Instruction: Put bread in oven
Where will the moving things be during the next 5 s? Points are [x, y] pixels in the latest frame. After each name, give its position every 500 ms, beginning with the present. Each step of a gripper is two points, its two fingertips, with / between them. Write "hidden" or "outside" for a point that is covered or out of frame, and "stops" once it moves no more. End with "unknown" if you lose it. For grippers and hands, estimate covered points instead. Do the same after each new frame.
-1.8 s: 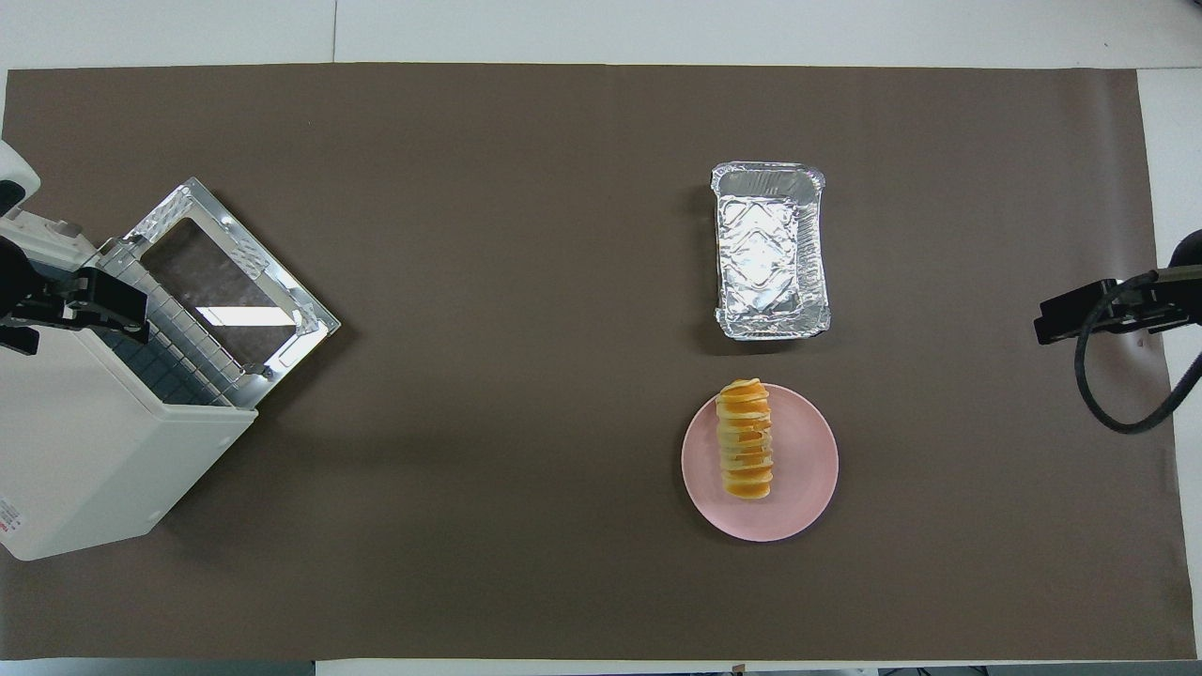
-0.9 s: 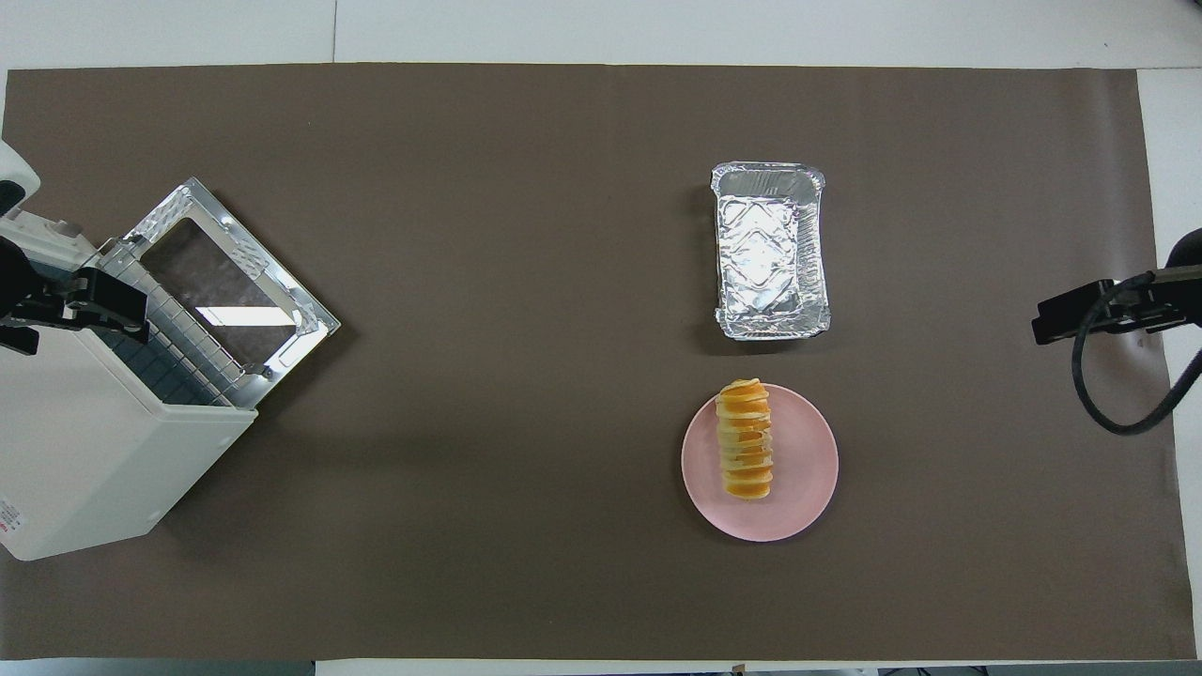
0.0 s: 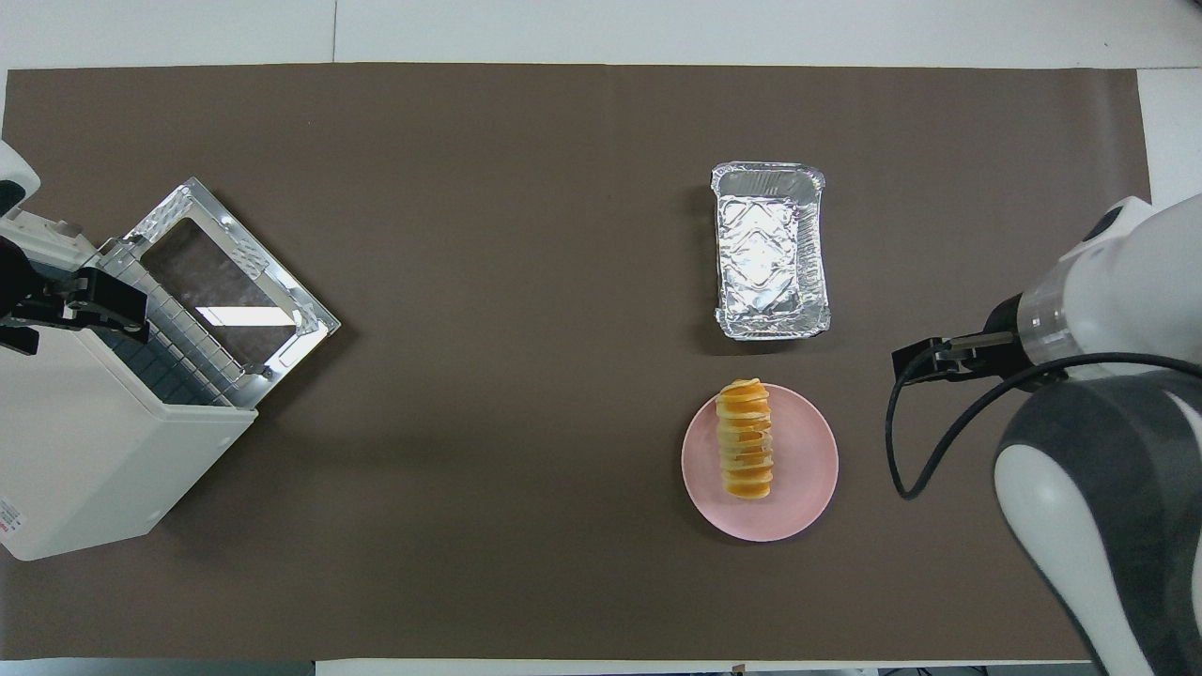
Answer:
ridged golden bread: [746, 439] [746, 439] [746, 439] [746, 439] [746, 438] [748, 426] [776, 358] [812, 258] [792, 226] [773, 225] [758, 233]
robot's right gripper: [963, 376]/[873, 382] [842, 400]/[765, 401] [787, 429]/[717, 427] [777, 436]/[710, 435] [766, 438]/[718, 437] [747, 426]/[737, 426] [778, 358]/[768, 356] [820, 260]/[810, 260] [788, 226]/[780, 226] [774, 218]/[766, 218] [763, 233]/[749, 233]

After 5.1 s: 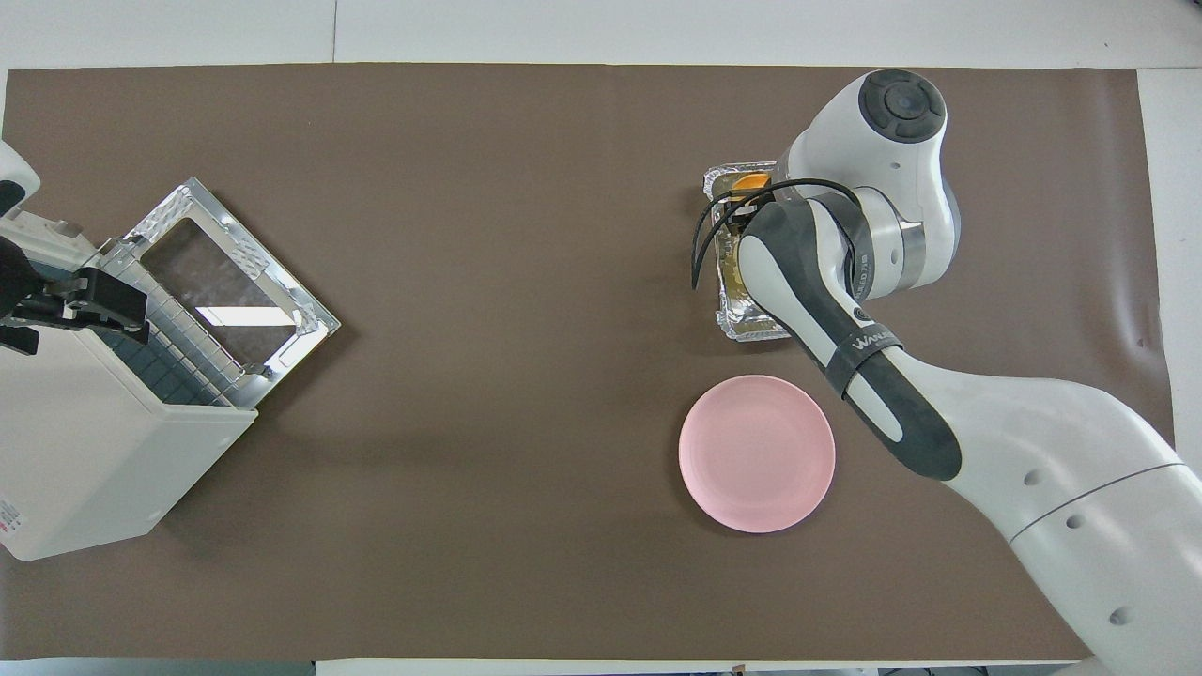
ridged golden bread: [755, 235] [755, 235] [755, 235] [755, 235] [759, 233] [724, 222] [600, 232] [515, 262] [515, 280] [515, 291] [515, 291]
aluminium foil tray: [768, 252] [768, 252] [768, 252] [768, 252] [772, 249] [732, 237] [598, 249] [509, 280] [512, 299] [515, 310] [515, 310]
robot's left gripper: [137, 331]/[32, 341] [137, 331]/[32, 341] [137, 331]/[32, 341] [137, 331]/[32, 341] [137, 331]/[32, 341] [137, 331]/[32, 341] [137, 331]/[32, 341] [137, 331]/[32, 341] [137, 331]/[32, 341] [137, 331]/[32, 341] [238, 286]/[138, 290]
robot's right gripper: [767, 233]/[742, 234] [814, 224]/[747, 225] [861, 221]/[794, 224] [835, 245]/[792, 248] [812, 243]/[811, 243] [810, 224]/[809, 224] [644, 242]/[643, 242] [540, 292]/[538, 292] [562, 307]/[560, 307] [586, 301]/[546, 295] [722, 235]/[651, 212]

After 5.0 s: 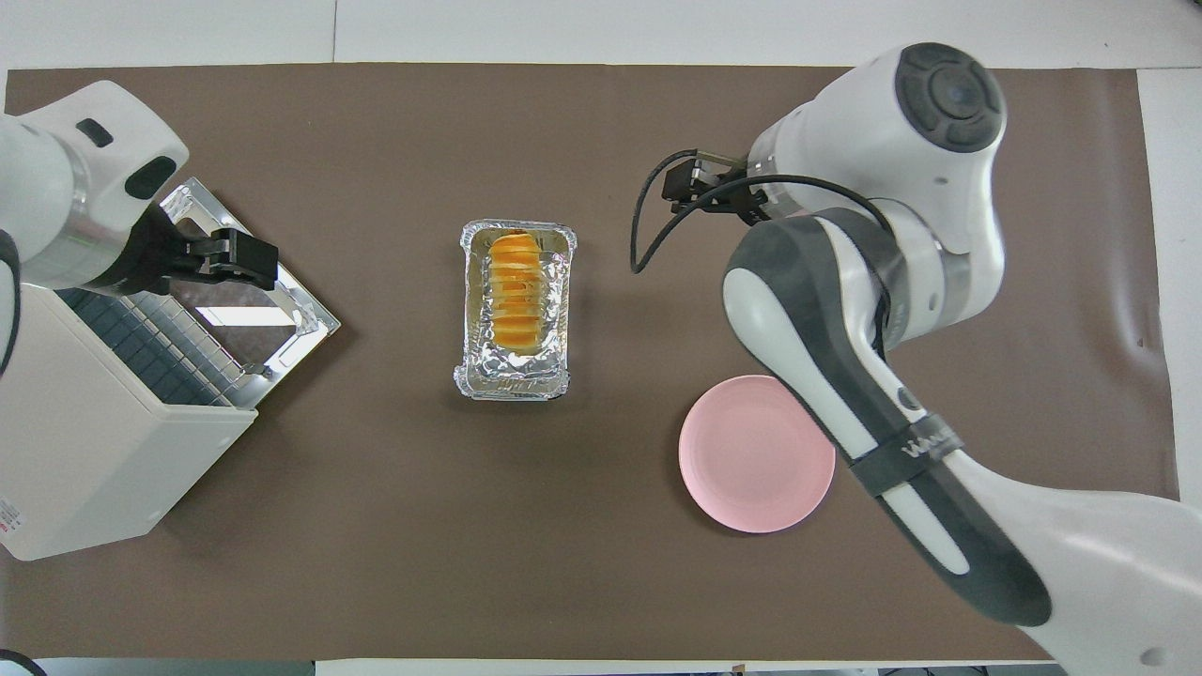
ridged golden bread: [515, 291] [515, 291] [515, 291] [515, 291] [520, 295] [482, 288] [353, 248] [254, 250] [137, 289] [116, 309] [116, 332]
aluminium foil tray: [515, 310] [515, 310] [515, 310] [515, 310] [522, 313] [484, 311] [357, 267] [254, 267] [138, 305] [123, 315] [126, 322]
robot's left gripper: [260, 278]/[160, 283] [469, 280]/[386, 282] [583, 299]/[511, 300] [605, 298]/[538, 298] [582, 312]/[566, 313] [535, 304]/[534, 304] [406, 235]/[405, 236] [245, 241]/[244, 242] [179, 261]/[178, 262] [164, 293]/[163, 294] [163, 309]/[162, 309]
robot's right gripper: [744, 228]/[673, 205] [923, 215]/[846, 212] [1076, 261]/[990, 273] [1133, 313]/[1038, 329] [1142, 306]/[1047, 319] [1152, 300]/[1056, 313] [1153, 300]/[1057, 313] [1153, 300]/[1057, 313] [1162, 301]/[1066, 312] stops

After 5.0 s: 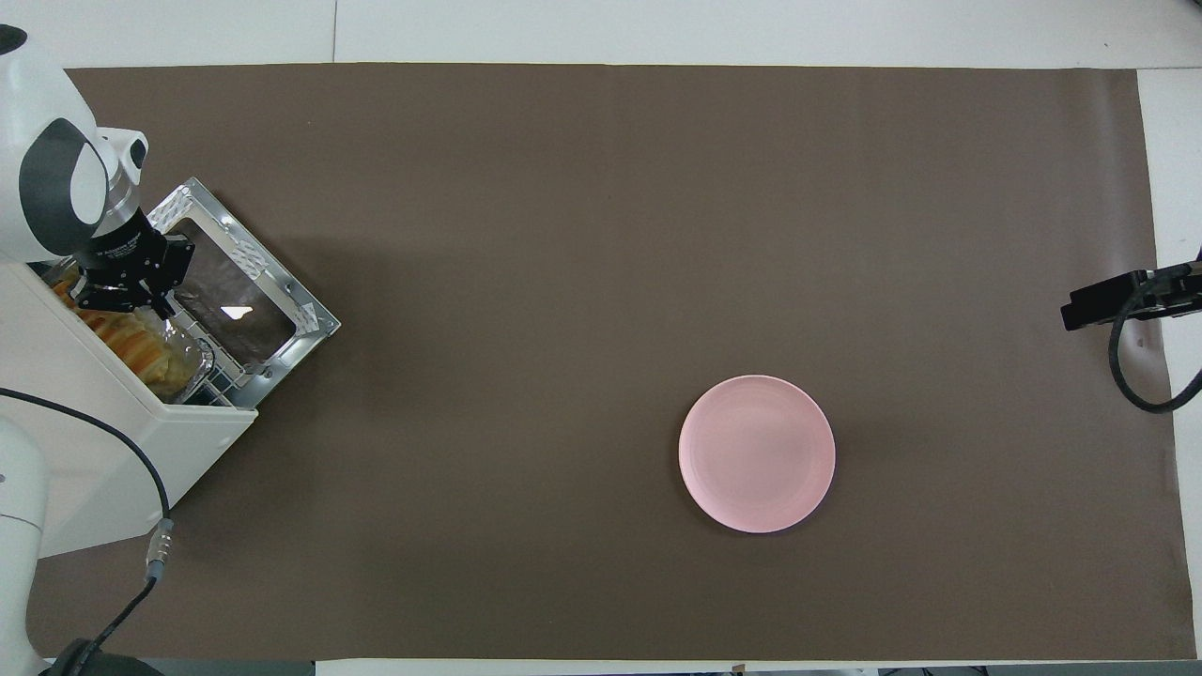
robot's left gripper: [163, 309]/[161, 310] [184, 257]/[124, 286] [164, 213]/[74, 240] [134, 266]/[31, 276] [116, 300]/[11, 300] [98, 334]/outside [100, 369]/outside [99, 344]/outside [110, 339]/[8, 338] [111, 332]/[6, 327] [132, 329]/[27, 324]

